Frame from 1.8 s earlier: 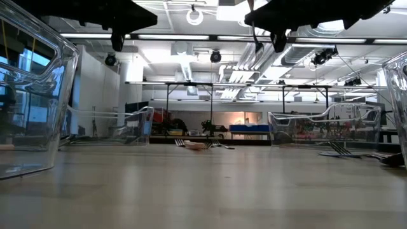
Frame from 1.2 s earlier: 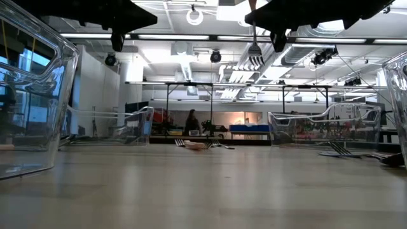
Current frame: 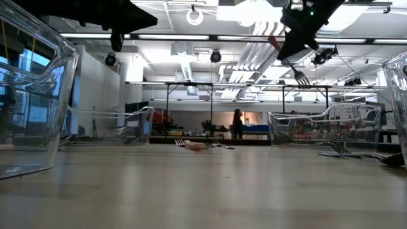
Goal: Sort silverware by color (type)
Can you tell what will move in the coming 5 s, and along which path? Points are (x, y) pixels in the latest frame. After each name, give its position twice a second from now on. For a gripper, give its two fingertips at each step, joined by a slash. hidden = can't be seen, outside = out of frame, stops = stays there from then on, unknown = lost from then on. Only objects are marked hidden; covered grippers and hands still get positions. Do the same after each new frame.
fork with reddish-brown handle: (289, 63) (301, 101) (308, 120) (312, 127) (315, 132) (315, 132) (315, 135) stops
robot's right gripper: (279, 61)/(279, 61) (297, 108)/(297, 108) (311, 129)/(311, 129) (309, 130)/(309, 130) (315, 137)/(315, 137) (315, 138)/(315, 138) (314, 138)/(315, 138) (312, 138)/(317, 137) (312, 135)/(317, 135) (282, 81)/(286, 85) (259, 38)/(259, 48)

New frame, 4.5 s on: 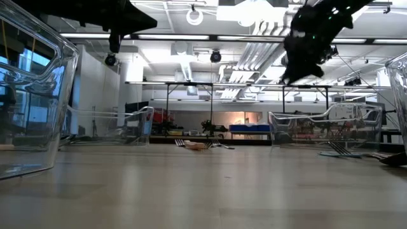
robot's left gripper: (158, 24)/(158, 24) (158, 21)/(158, 21) (159, 14)/(159, 14) (159, 14)/(159, 14) (159, 14)/(159, 14) (168, 31)/(168, 31) (181, 85)/(180, 83) (197, 126)/(190, 128) (200, 143)/(193, 147) (198, 143)/(193, 146) (197, 146)/(191, 148)
robot's right gripper: (282, 81)/(286, 85) (259, 38)/(259, 48) (257, 9)/(255, 19) (257, 9)/(255, 19) (257, 12)/(255, 22) (257, 17)/(255, 27) (257, 17)/(255, 27) (256, 19)/(255, 29) stops

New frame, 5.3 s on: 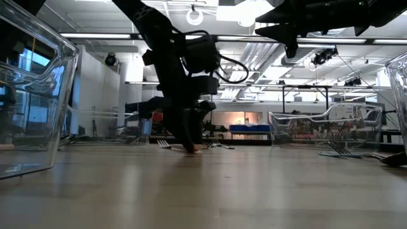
fork with light wooden handle: (180, 147) (179, 147) (177, 148) (177, 148) (177, 148) (174, 148) (182, 124) (187, 93) (181, 39) (171, 30) (162, 25)
robot's left gripper: (200, 148)/(193, 150) (200, 153)/(193, 155) (196, 145)/(185, 148) (196, 142)/(180, 145) (189, 152)/(173, 154) (181, 156)/(173, 157) (183, 150)/(180, 150) (202, 88)/(201, 87) (198, 13)/(197, 10) (180, 3)/outside (180, 2)/outside
robot's right gripper: (255, 22)/(255, 31) (255, 22)/(255, 31) (255, 24)/(255, 33) (255, 28)/(255, 37) (255, 27)/(255, 36) (255, 27)/(255, 36) (255, 27)/(255, 36) (255, 24)/(255, 33) (256, 17)/(255, 26) (256, 4)/(254, 13) (256, 4)/(254, 13)

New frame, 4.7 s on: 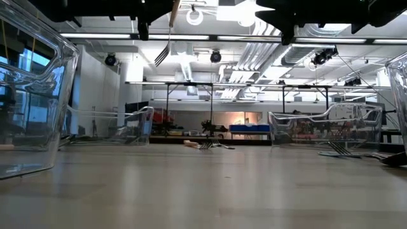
fork with light wooden handle: (170, 28) (156, 23) hidden hidden hidden hidden hidden hidden hidden hidden hidden
robot's left gripper: (180, 3)/outside outside outside outside outside outside outside outside (177, 2)/outside (179, 13)/outside (179, 12)/outside
robot's right gripper: (256, 4)/(254, 13) (256, 4)/(254, 14) (256, 11)/(254, 20) (256, 17)/(255, 26) (256, 19)/(255, 27) (256, 20)/(255, 28) (256, 19)/(255, 28) (256, 15)/(255, 25) outside/(255, 7) outside/(255, 7) (270, 28)/(271, 40)

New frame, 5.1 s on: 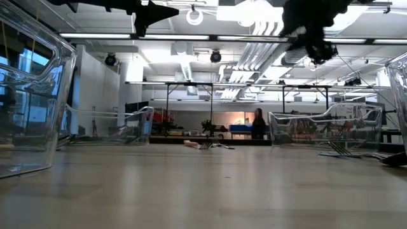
metal spoon: (369, 158) (369, 158) (368, 158) (367, 158) (366, 158) (330, 146) (243, 114) (200, 31) (200, 15) stops
robot's left gripper: (179, 12)/outside (179, 12)/outside (179, 12)/outside (179, 12)/outside (179, 13)/outside (179, 13)/outside (178, 15)/outside (178, 9)/outside outside outside (203, 2)/outside
robot's right gripper: (281, 41)/(285, 52) (350, 116)/(362, 120) (357, 150)/(370, 151) (364, 163)/(374, 163) (370, 164)/(371, 164) (368, 161)/(368, 161) (236, 113)/(237, 113) (199, 23)/(199, 23) (197, 8)/(197, 8) stops

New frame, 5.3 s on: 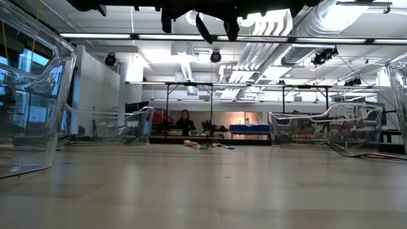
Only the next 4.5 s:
metal spoon: (200, 14) (200, 16) (196, 19) (192, 22) (169, 23) (149, 25) (149, 25) (149, 25) (149, 25) (150, 31)
robot's left gripper: (206, 0)/outside outside outside outside (182, 4)/(182, 4) (160, 6)/(160, 6) (160, 6)/(160, 6) (160, 6)/(160, 5) (160, 6)/(160, 6) (161, 13)/(161, 13)
robot's right gripper: (196, 6)/(196, 6) (196, 6)/(196, 7) (196, 2)/(196, 13) (198, 1)/(199, 22) (247, 17)/(246, 34) (256, 5)/(254, 26) (258, 6)/(255, 26) (257, 16)/(257, 17) stops

